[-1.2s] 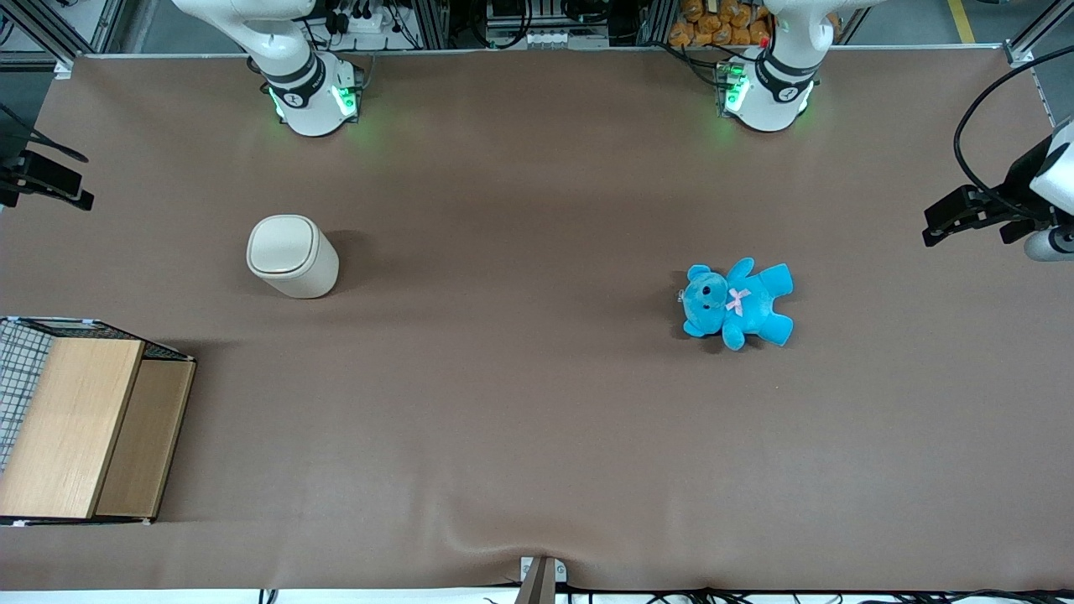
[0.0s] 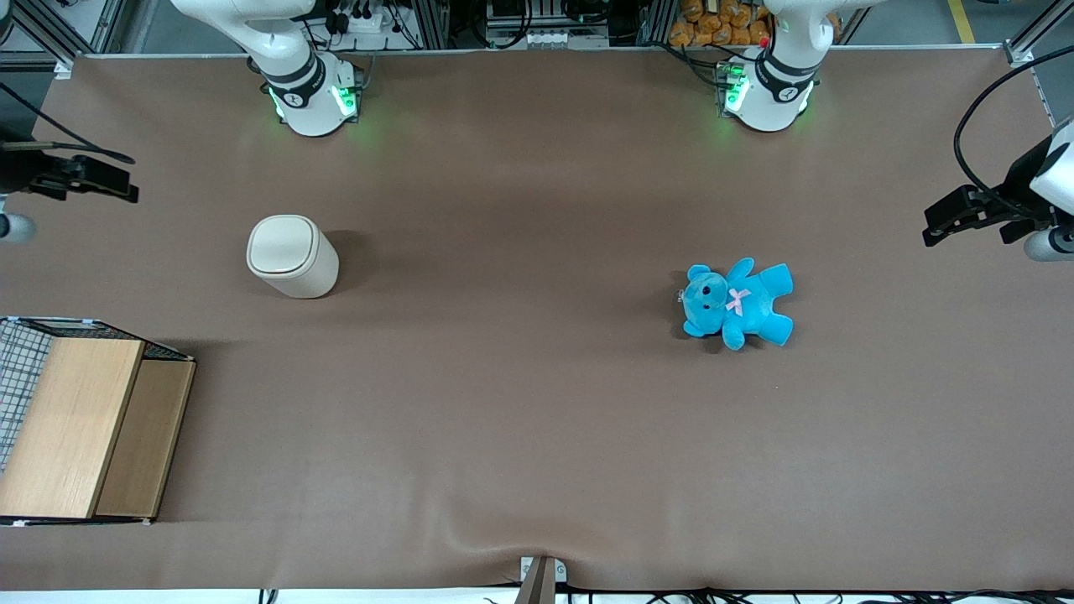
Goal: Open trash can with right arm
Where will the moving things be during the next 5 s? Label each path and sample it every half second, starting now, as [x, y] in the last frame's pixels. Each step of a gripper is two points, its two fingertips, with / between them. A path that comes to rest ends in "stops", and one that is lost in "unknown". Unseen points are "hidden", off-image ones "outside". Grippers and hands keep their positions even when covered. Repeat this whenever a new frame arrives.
gripper: [71, 193]/[135, 195] [125, 190]/[181, 193] [166, 184]/[209, 188] [226, 181]/[235, 182] [246, 191]/[246, 192] [243, 222]/[243, 222] [245, 239]/[246, 239] [250, 243]/[250, 243] [252, 246]/[252, 246] [252, 249]/[253, 249] [250, 239]/[250, 239]

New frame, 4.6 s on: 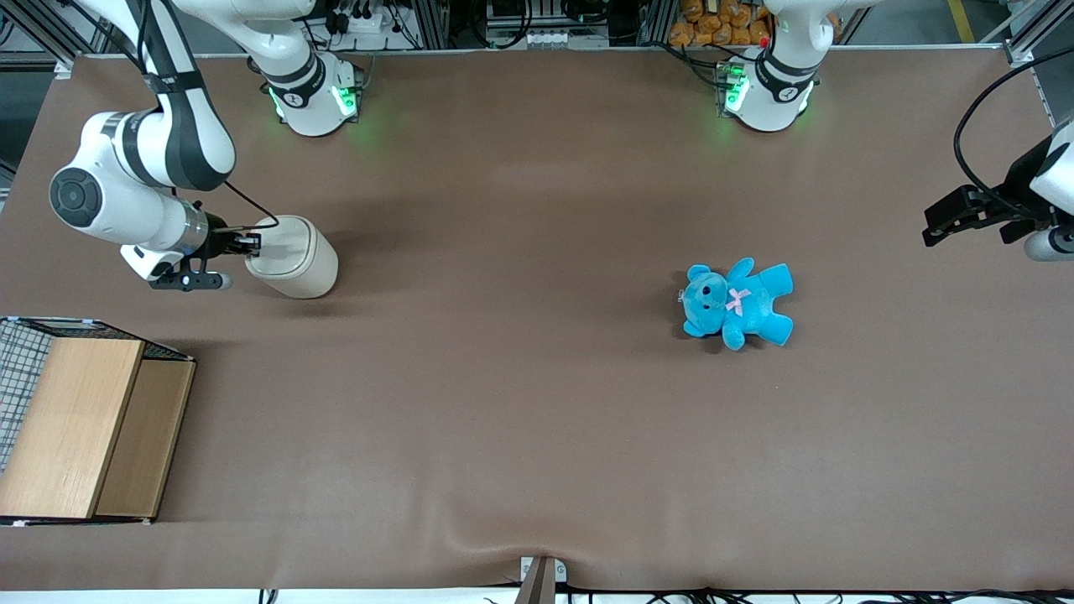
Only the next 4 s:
gripper: [252, 249]/[252, 249] [246, 235]/[247, 235] [210, 223]/[232, 223] [147, 222]/[202, 222] [87, 210]/[149, 211] [44, 201]/[108, 204] [30, 191]/[94, 195] [39, 195]/[102, 200] [41, 197]/[104, 202]

